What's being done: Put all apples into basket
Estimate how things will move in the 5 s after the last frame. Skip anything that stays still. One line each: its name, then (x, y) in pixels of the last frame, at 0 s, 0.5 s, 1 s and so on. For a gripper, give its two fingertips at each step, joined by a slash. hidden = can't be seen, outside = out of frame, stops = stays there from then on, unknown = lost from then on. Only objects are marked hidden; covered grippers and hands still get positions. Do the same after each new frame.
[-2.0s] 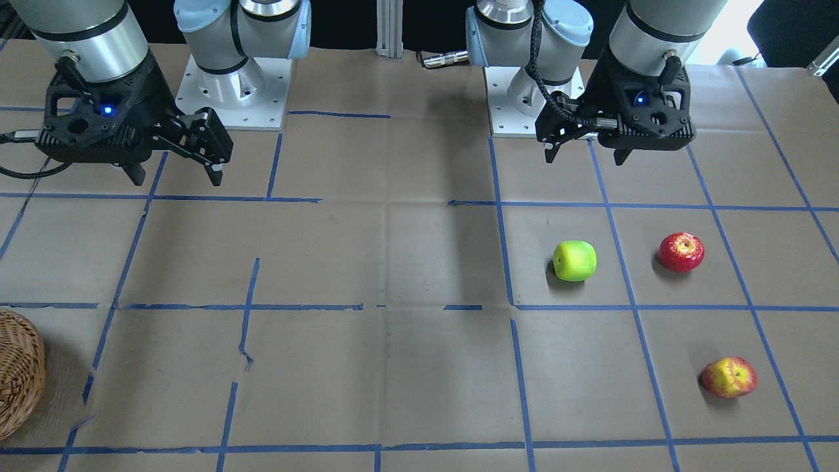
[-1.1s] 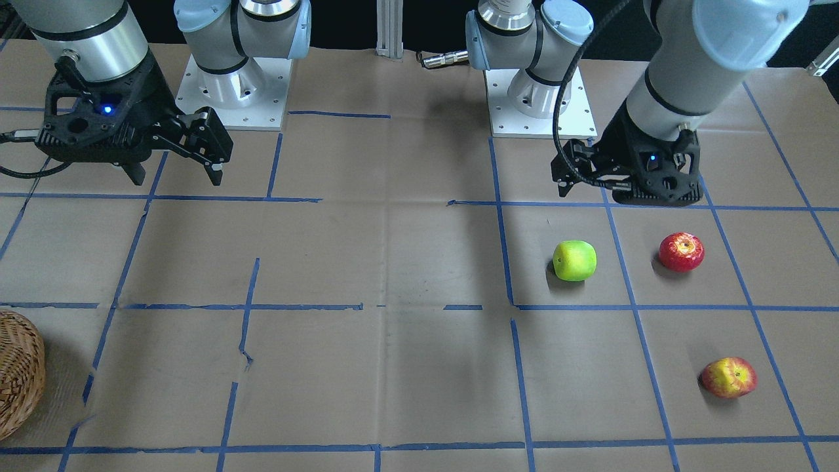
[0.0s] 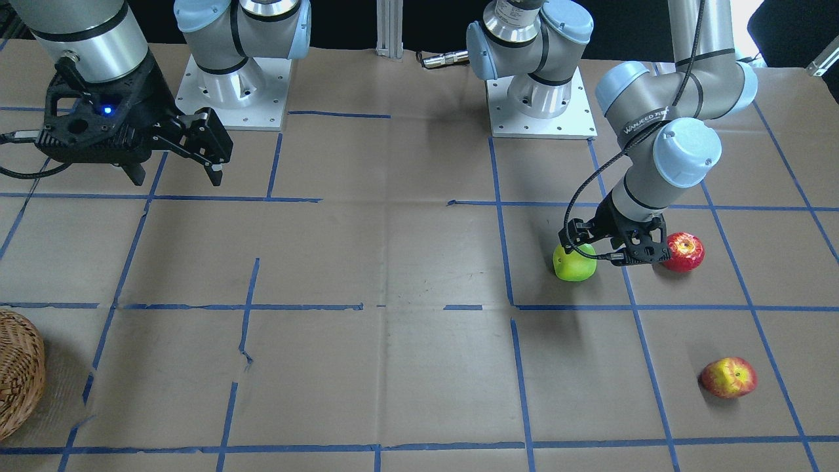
green apple: (574, 261) (574, 261) (574, 261) (574, 261) (574, 261) (526, 275) (457, 296) (394, 314) (392, 310) stops
robot's left gripper: (608, 246)/(566, 250) (602, 240)/(561, 245) (599, 244)/(556, 248) (598, 257)/(556, 261) (588, 260)/(555, 263) (575, 259)/(541, 259) (484, 280)/(446, 271) (411, 318)/(377, 308) (413, 308)/(371, 297) (440, 285)/(388, 273) (629, 239)/(574, 234)
robot's right gripper: (217, 181)/(147, 181) (217, 181)/(147, 181) (217, 181)/(147, 181) (217, 181)/(147, 181) (217, 181)/(146, 181) (217, 181)/(147, 181) (216, 181)/(146, 181) (216, 181)/(146, 181) (217, 183)/(146, 183) (230, 208)/(165, 208) (272, 256)/(216, 254)

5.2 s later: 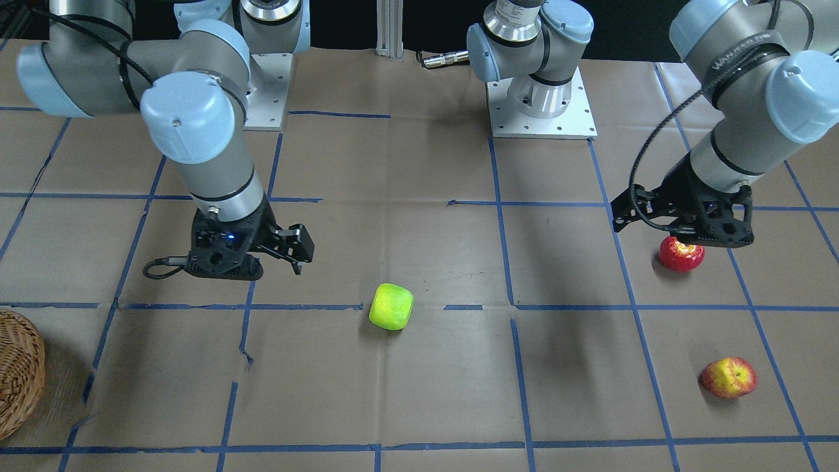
green apple: (391, 307) (391, 307) (391, 307) (391, 307) (391, 307) (278, 319) (163, 332) (32, 341) hidden hidden hidden
red apple: (680, 252) (680, 252) (680, 252) (680, 252) (680, 252) (671, 242) (661, 233) (562, 238) (494, 259) (442, 281) (390, 304)
robot's left gripper: (665, 233)/(613, 229) (705, 240)/(659, 237) (725, 256)/(679, 254) (717, 258)/(673, 255) (704, 256)/(662, 253) (700, 257)/(664, 254) (697, 240)/(659, 238) (585, 242)/(542, 226) (448, 285)/(414, 258) (393, 322)/(365, 293) (396, 323)/(368, 295)
robot's right gripper: (297, 268)/(242, 265) (380, 295)/(326, 288) (422, 303)/(373, 293) (419, 301)/(372, 290) (410, 301)/(376, 293) (375, 310)/(339, 302) (217, 318)/(174, 316) (48, 319)/outside outside outside outside

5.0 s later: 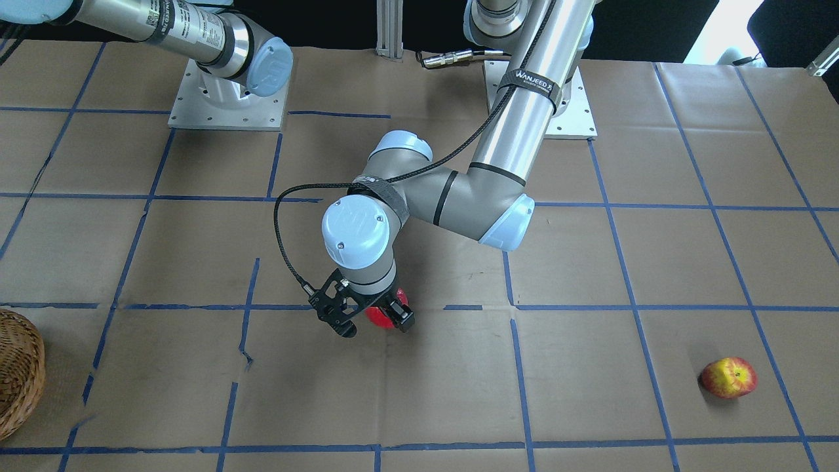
red apple: (387, 305) (387, 304) (388, 303) (388, 303) (388, 303) (388, 303) (388, 303) (387, 306) (385, 308) (315, 321) (148, 339)
red-yellow apple: (728, 378) (728, 378) (728, 378) (728, 378) (728, 378) (728, 378) (728, 378) (730, 378) (733, 378) (736, 377) (626, 344)
robot's left gripper: (397, 322)/(369, 294) (404, 312)/(370, 280) (463, 292)/(418, 260) (674, 290)/(620, 275) (753, 335)/(701, 331) (782, 375)/(729, 371) (780, 384)/(730, 382) (761, 376)/(715, 375) (757, 373)/(716, 372) (759, 375)/(726, 375) (648, 341)/(609, 331)
robot's right gripper: outside outside outside (150, 296)/(86, 301) (294, 299)/(233, 303) (392, 298)/(338, 305) (421, 293)/(372, 299) (407, 291)/(361, 296) (401, 296)/(364, 299) (351, 306)/(309, 307) (175, 326)/(127, 327)

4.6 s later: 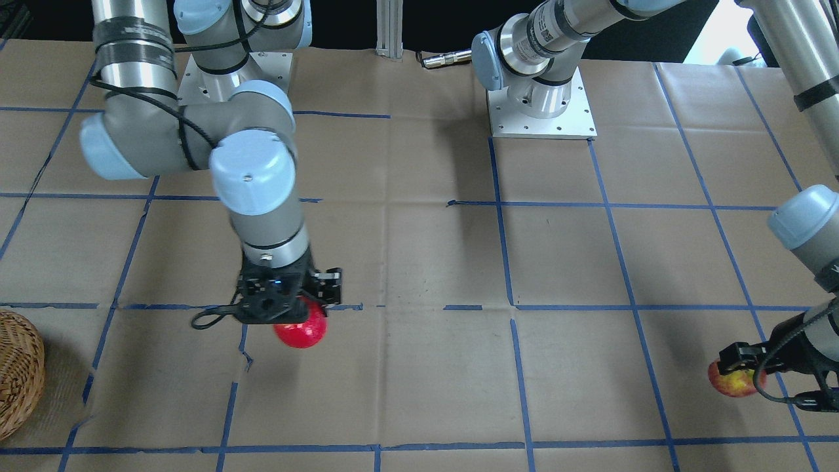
red apple: (300, 324) (138, 340) hidden hidden hidden hidden hidden hidden hidden hidden hidden
red-yellow apple: (737, 376) (600, 339) (461, 316) (380, 305) (380, 311) (380, 313) (380, 313) (380, 313) (380, 313) (380, 313) (365, 317)
robot's left gripper: (753, 371)/(719, 370) (603, 334)/(564, 320) (422, 297)/(392, 278) (397, 315)/(370, 297) (405, 323)/(365, 296) (476, 301)/(422, 275) (623, 203)/(558, 192) (610, 146)/(552, 144) (619, 155)/(558, 154) (615, 159)/(553, 156) (612, 159)/(550, 156)
robot's right gripper: (323, 310)/(280, 311) (143, 329)/(93, 331) (5, 344)/outside outside outside outside (65, 336)/outside (249, 333)/(189, 330) (367, 330)/(314, 320) (401, 322)/(352, 312) (402, 316)/(358, 308)

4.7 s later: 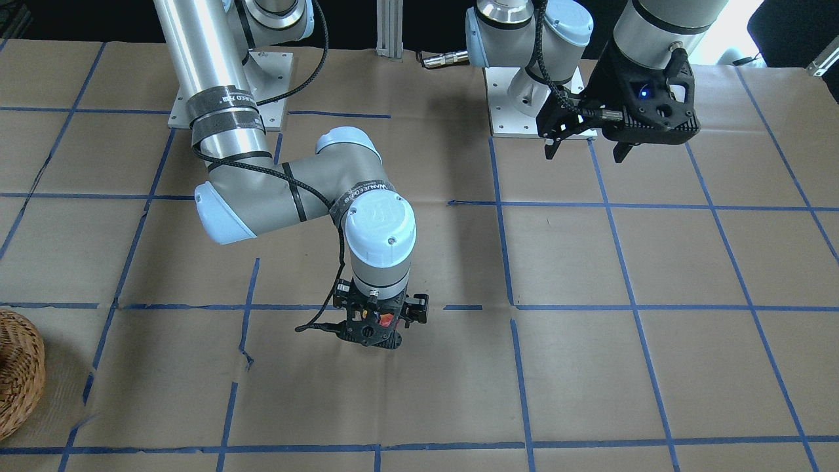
red-yellow apple: (380, 313) (351, 320) (321, 326) hidden hidden hidden hidden hidden hidden hidden hidden
robot's right gripper: (405, 320)/(357, 311) (400, 314)/(358, 306) (370, 322)/(336, 317) (203, 332)/(161, 329) (39, 341)/outside outside (13, 355)/outside (4, 334)/outside (8, 245)/outside (61, 173)/outside (200, 167)/(130, 163)

